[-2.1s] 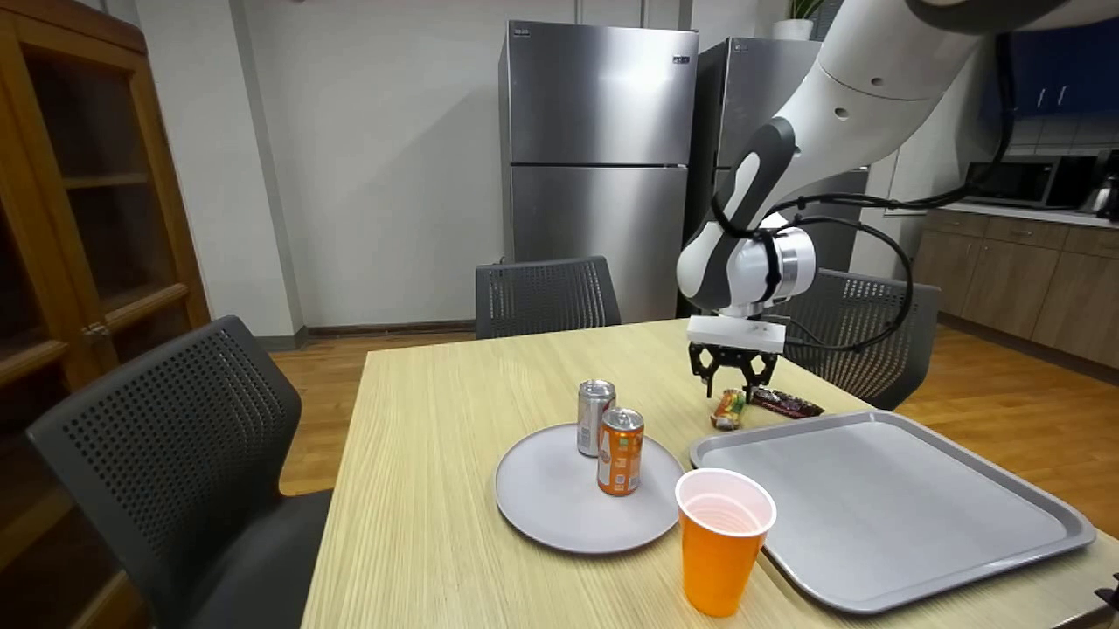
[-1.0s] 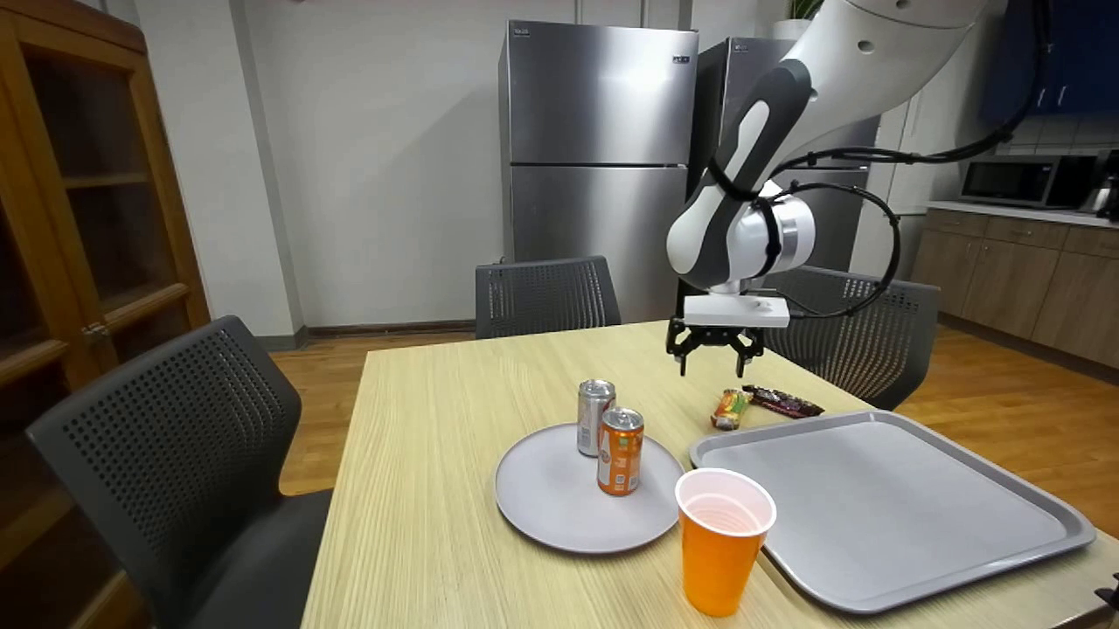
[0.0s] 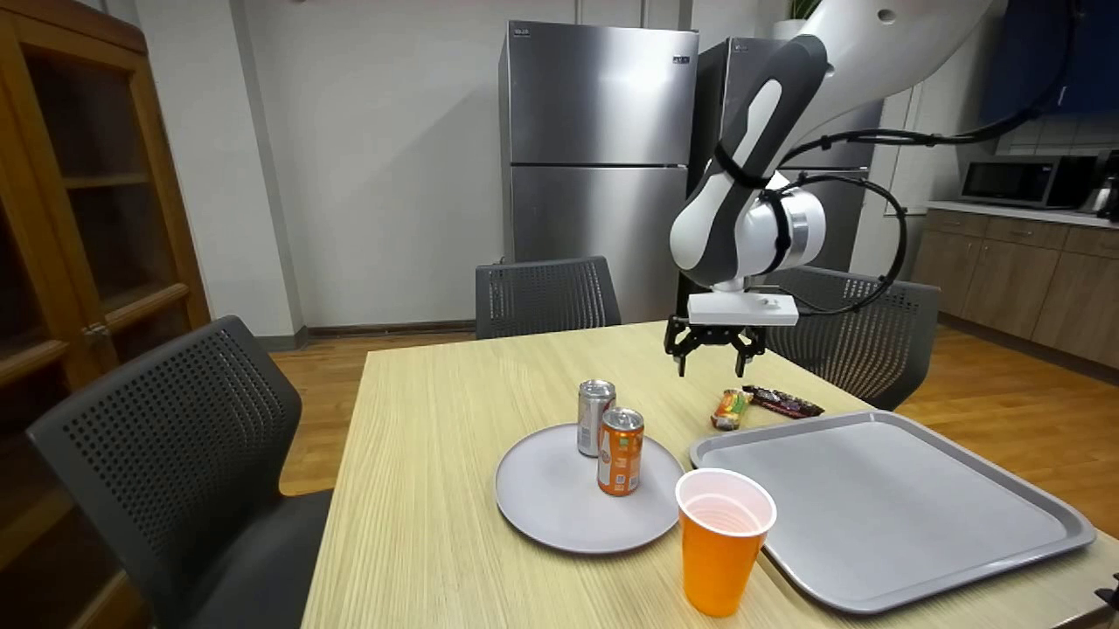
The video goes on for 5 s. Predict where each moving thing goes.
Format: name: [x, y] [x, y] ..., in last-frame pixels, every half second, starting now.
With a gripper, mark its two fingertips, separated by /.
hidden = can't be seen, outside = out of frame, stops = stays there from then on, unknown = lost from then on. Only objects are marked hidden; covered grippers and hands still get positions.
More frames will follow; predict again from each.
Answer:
gripper: [736, 373]/[684, 375] [721, 373]/[669, 372] [687, 366]/[637, 362] [654, 361]/[605, 356] [625, 358]/[577, 354] [616, 363]/[570, 362] [614, 372]/[568, 377] [615, 381]/[571, 390] [613, 389]/[570, 400] [616, 393]/[574, 406] [611, 400]/[578, 411]

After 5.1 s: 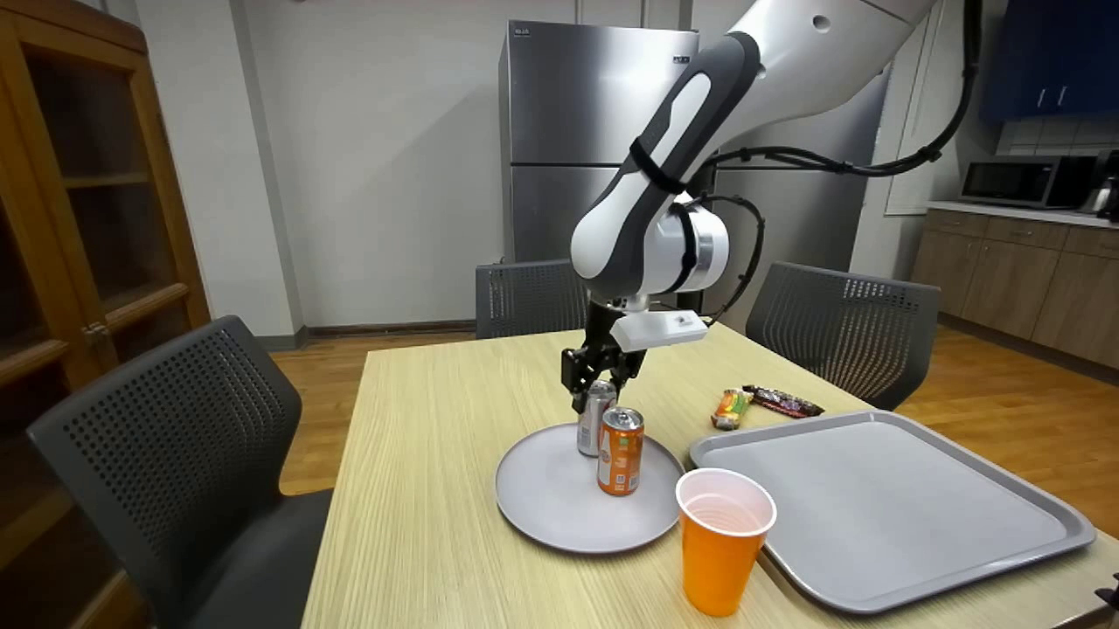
silver soda can: [598, 419] [597, 414] [596, 409] [613, 398] [629, 387] [652, 378] [690, 378] [734, 388] [774, 402] [798, 414] [806, 425]
gripper: [609, 401]/[579, 411] [608, 402]/[580, 411] [607, 391]/[579, 400] [608, 373]/[579, 381] [631, 365]/[602, 372] [662, 363]/[634, 369] [701, 362]/[671, 368] [746, 372]/[714, 378] [790, 387]/[755, 392] [816, 398]/[778, 402] [825, 408]/[785, 411]

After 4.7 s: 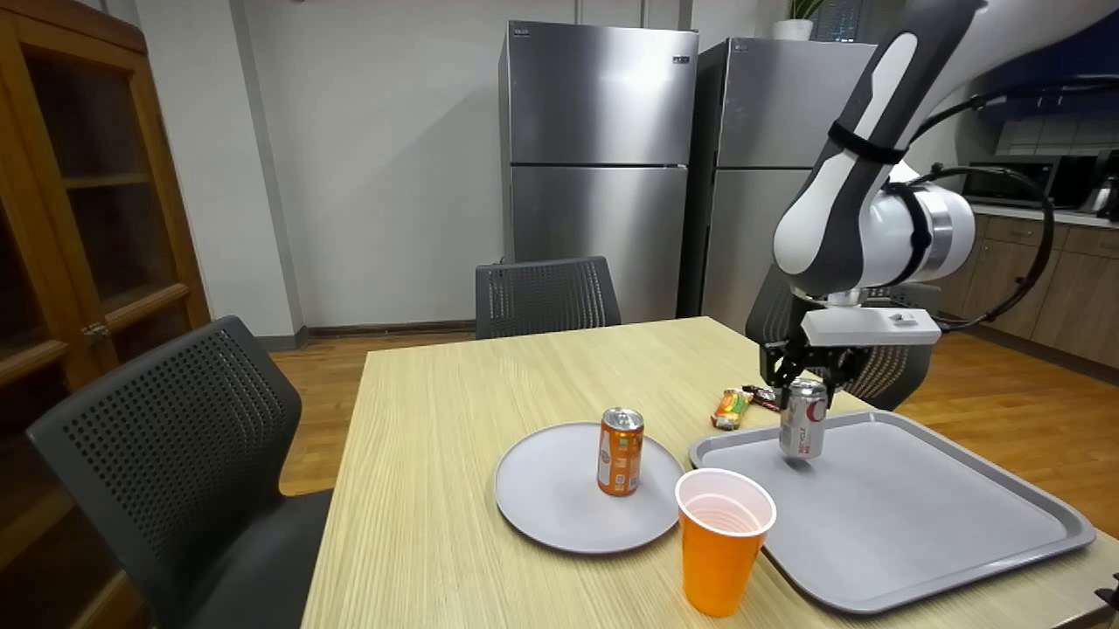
gripper: [821, 404]/[782, 407] [826, 411]/[786, 413] [828, 417]/[788, 418] [833, 415]/[783, 417] [830, 384]/[770, 385] [800, 360]/[743, 360] [742, 351]/[687, 350] [689, 352]/[634, 349] [678, 356]/[624, 352] [669, 359]/[615, 356] [640, 371]/[585, 369]

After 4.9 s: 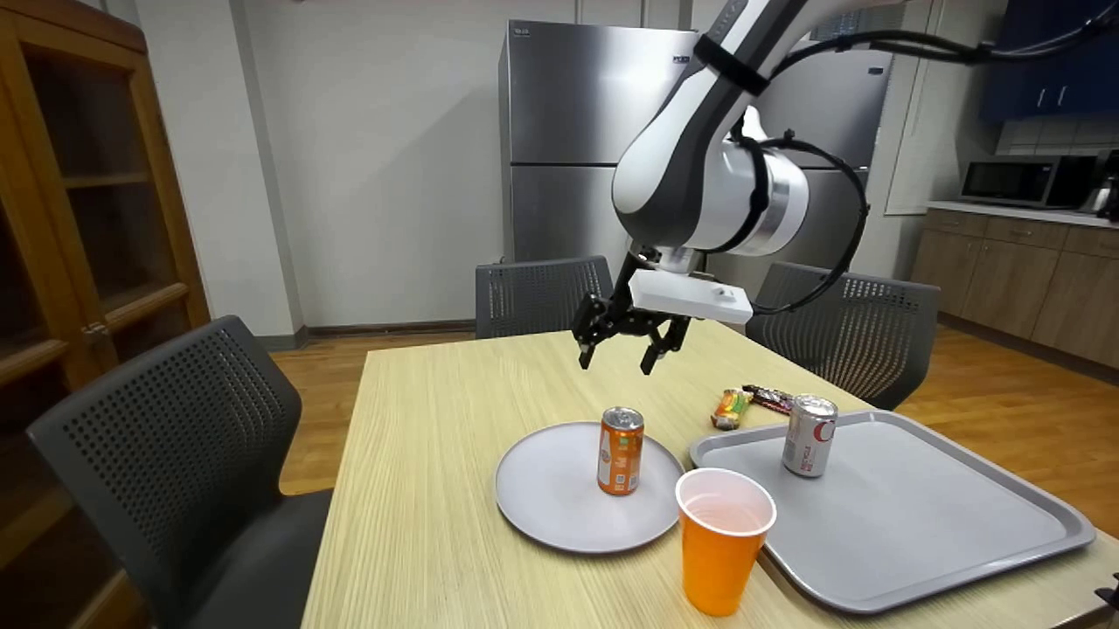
gripper: [641, 370]/[586, 367] [635, 379]/[579, 379] [636, 391]/[580, 394] [644, 397]/[589, 401] [648, 404]/[595, 411] [652, 418]/[600, 431] [653, 423]/[602, 439] [648, 423]/[598, 438] [642, 425]/[595, 440] [633, 430]/[600, 440] [626, 424]/[592, 434]

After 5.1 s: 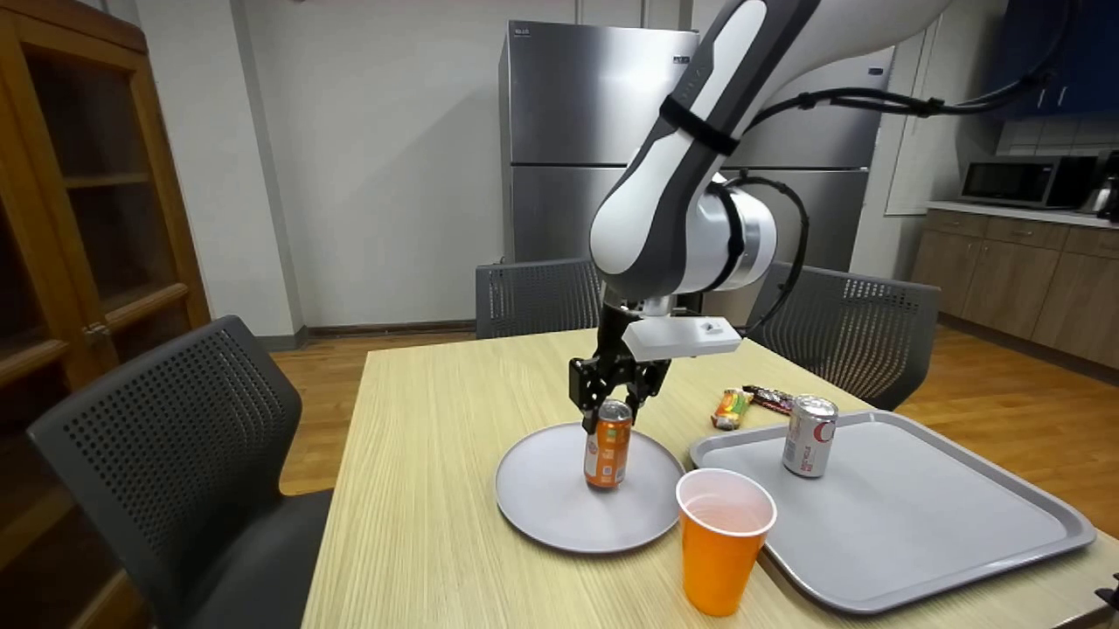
orange soda can: [608, 446] [614, 422] [645, 418] [703, 425] [750, 437] [781, 450] [801, 462] [804, 471] [806, 478] stops
gripper: [625, 422]/[591, 431] [631, 402]/[597, 409] [662, 397]/[627, 403] [720, 403]/[683, 409] [769, 414]/[729, 419] [807, 429]/[763, 433] [824, 438]/[779, 441] [828, 448]/[781, 448] [832, 461]/[785, 460] [838, 456]/[774, 454] [831, 425]/[763, 422]

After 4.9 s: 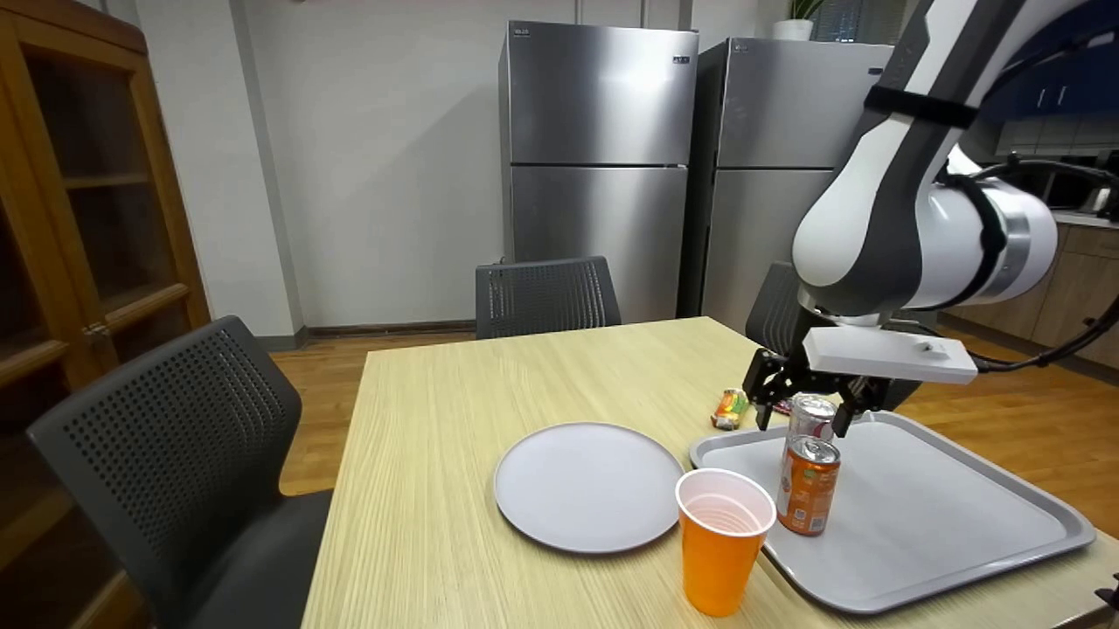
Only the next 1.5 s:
gripper: [833, 430]/[764, 427] [819, 403]/[752, 402] [793, 384]/[730, 385] [766, 370]/[705, 372]

